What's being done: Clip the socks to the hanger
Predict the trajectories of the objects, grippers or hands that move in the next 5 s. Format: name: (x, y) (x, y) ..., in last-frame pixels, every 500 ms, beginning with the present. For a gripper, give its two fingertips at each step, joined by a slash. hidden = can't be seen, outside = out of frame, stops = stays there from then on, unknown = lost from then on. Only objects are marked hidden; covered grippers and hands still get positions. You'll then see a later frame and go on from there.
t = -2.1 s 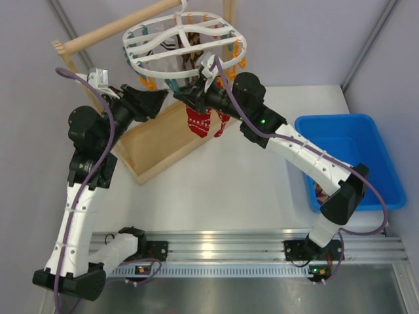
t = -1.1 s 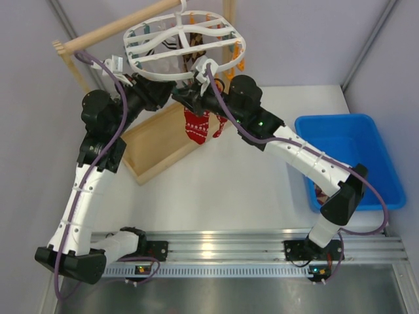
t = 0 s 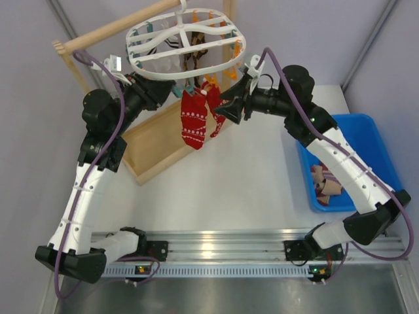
robot's right gripper: (213, 109)/(218, 97) (173, 113)/(177, 99) (170, 110)/(174, 100) (180, 98)/(186, 89) (172, 101)/(177, 89) (171, 95)/(173, 90) (171, 94)/(172, 93) (172, 95)/(172, 93) (176, 122)/(186, 97) (255, 127)/(266, 107) (337, 175)/(350, 163)

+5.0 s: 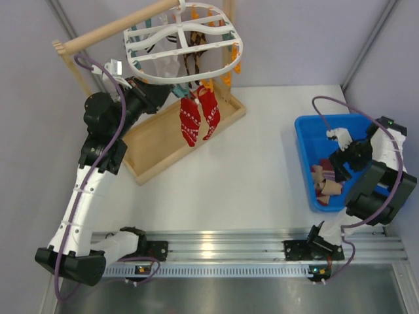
beige sock with purple stripes: (327, 181) (326, 174) (324, 162) (325, 164) (327, 165) (327, 165) (327, 165) (327, 165) (330, 157) (328, 125) (282, 111)
beige sock with purple stripes: (323, 189) (323, 179) (322, 160) (322, 157) (322, 156) (322, 156) (322, 156) (322, 156) (322, 156) (324, 154) (325, 153)
robot's right gripper: (336, 180)/(349, 168) (339, 173)/(340, 172) (332, 163)/(335, 159) (335, 153)/(344, 146) (325, 156)/(335, 153) (322, 156)/(324, 156) (328, 147)/(330, 146) (322, 153)/(327, 151) (326, 148)/(326, 148) (340, 98)/(341, 98) (261, 97)/(262, 97)

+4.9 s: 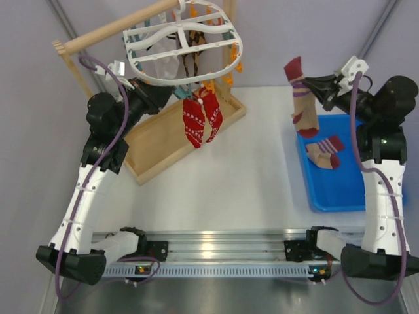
beige sock with purple stripes: (303, 99) (220, 142) (201, 133) (205, 128) (205, 128) (205, 126) (201, 126) (201, 125) (199, 119) (205, 118) (206, 117)
robot's left gripper: (171, 87)/(172, 87) (175, 88)/(176, 88) (175, 88)/(176, 88) (175, 88)/(176, 88) (175, 90)/(175, 90) (175, 90)/(175, 90) (175, 90)/(176, 90) (175, 90)/(176, 90) (170, 92)/(179, 89) (156, 91)/(165, 91) (154, 90)/(162, 88)
robot's right gripper: (304, 79)/(304, 79) (210, 130)/(211, 130) (198, 119)/(199, 118) (201, 111)/(201, 110) (202, 111)/(202, 110) (202, 108)/(202, 107) (197, 107)/(197, 106) (193, 104)/(194, 104) (194, 101)/(194, 100) (202, 96)/(202, 96) (205, 96)/(205, 95)

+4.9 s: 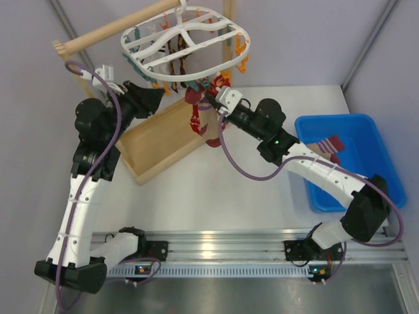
beige sock with purple stripes: (206, 117) (207, 118) (212, 118) (200, 125) (203, 121) (203, 118) stops
robot's left gripper: (155, 90)/(162, 89) (156, 87)/(161, 86) (163, 85)/(163, 85) (168, 85)/(168, 85) (171, 86)/(171, 86) (172, 86)/(172, 86) (172, 86)/(172, 86) (169, 91)/(174, 90) (168, 89)/(177, 88) (170, 85)/(177, 84) (171, 84)/(174, 83)
robot's right gripper: (205, 96)/(205, 95) (205, 100)/(205, 99) (207, 103)/(207, 102) (207, 115)/(211, 105) (183, 113)/(185, 104) (177, 107)/(181, 101) (174, 99)/(177, 95) (176, 95)/(177, 92) (175, 96)/(177, 93) (175, 96)/(176, 93) (172, 102)/(177, 93)

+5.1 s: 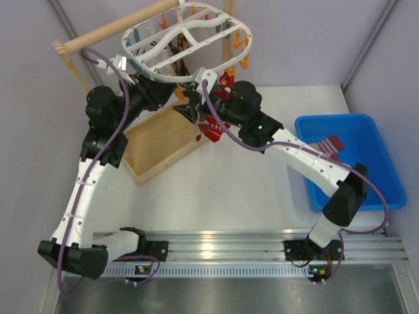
beige sock with purple stripes: (200, 118) (202, 123) (195, 121) (202, 127) (197, 122) (200, 126) stops
beige sock with purple stripes: (325, 153) (325, 153) (325, 153) (325, 153) (325, 153) (325, 153) (324, 153) (324, 153) (323, 152) (303, 112) (241, 146)
robot's right gripper: (172, 107)/(178, 94) (180, 114)/(188, 96) (205, 107)/(212, 94) (312, 129)/(330, 116) (347, 150)/(359, 155) (341, 131)/(351, 138) (334, 138)/(346, 145) (332, 145)/(338, 147) (338, 132)/(339, 133) (337, 73)/(337, 73) (236, 122)/(236, 122)

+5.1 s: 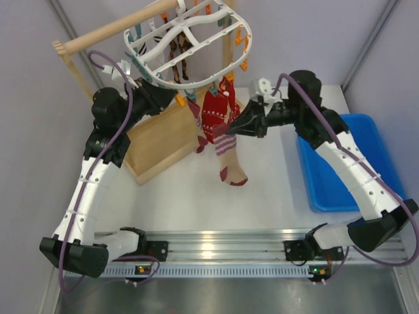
beige sock with purple stripes: (198, 126) (199, 127) (197, 127) (196, 125) (197, 126) (197, 125) (198, 124) (204, 120) (206, 120) (208, 118) (214, 116)
beige sock with purple stripes: (228, 156) (199, 153) (198, 136) (198, 131) (199, 133) (198, 132) (198, 130) (199, 128) (197, 129) (197, 126) (203, 124)
robot's left gripper: (173, 92)/(176, 91) (176, 92)/(179, 91) (178, 92)/(181, 92) (180, 92)/(182, 92) (180, 92)/(182, 92) (180, 92)/(182, 92) (179, 92)/(182, 92) (181, 93)/(183, 92) (181, 93)/(183, 92) (177, 96)/(188, 94) (166, 104)/(183, 105)
robot's right gripper: (225, 130)/(225, 129) (188, 138)/(188, 137) (192, 117)/(192, 117) (193, 110)/(193, 110) (193, 115)/(193, 115) (192, 112)/(192, 112) (191, 109)/(191, 109) (191, 107)/(192, 107) (190, 107)/(190, 106) (189, 103)/(190, 102) (199, 97)/(199, 96)

